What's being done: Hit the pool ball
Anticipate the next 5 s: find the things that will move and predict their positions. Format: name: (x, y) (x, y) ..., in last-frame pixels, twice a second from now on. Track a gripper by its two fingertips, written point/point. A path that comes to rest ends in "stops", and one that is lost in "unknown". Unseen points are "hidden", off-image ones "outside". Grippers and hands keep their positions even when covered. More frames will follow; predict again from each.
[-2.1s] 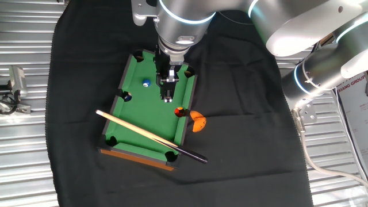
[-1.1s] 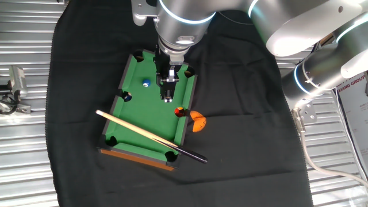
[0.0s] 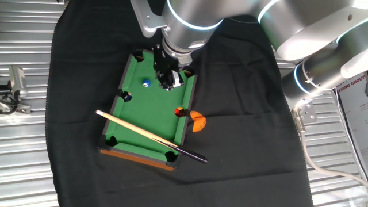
gripper: (162, 86)/(159, 77) (160, 81)/(160, 81) (160, 81)/(160, 81) (160, 81)/(160, 81) (161, 81)/(161, 81) (160, 81)/(160, 81) (160, 87)/(160, 87) (160, 92)/(160, 92) (160, 98)/(160, 98) (160, 101)/(160, 101) (159, 102)/(159, 102)

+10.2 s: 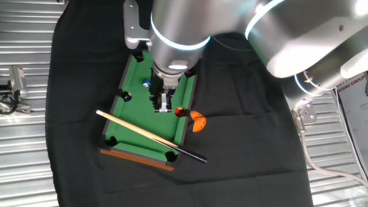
gripper: (156, 105)/(156, 105) (159, 105)/(159, 105) (161, 110)/(161, 110) (165, 119)/(165, 119) (166, 125)/(166, 125) (170, 130)/(170, 130) (173, 135)/(173, 135) (175, 141)/(175, 141) (174, 144)/(174, 144) stops

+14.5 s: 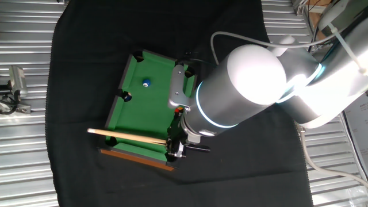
wooden pool cue with black handle: (149, 140) (151, 140) (154, 140) (156, 140) (156, 141) (155, 142) (156, 141) (158, 138) (160, 131) (161, 124) (162, 118)
gripper: (168, 145)/(169, 141) (172, 145)/(172, 140) (175, 145)/(175, 141) (176, 144)/(176, 140) (176, 144)/(176, 139) (176, 144)/(176, 139) (177, 141)/(176, 136) (180, 135)/(178, 130) (181, 128)/(179, 123) (182, 119)/(181, 115) (184, 112)/(182, 108)

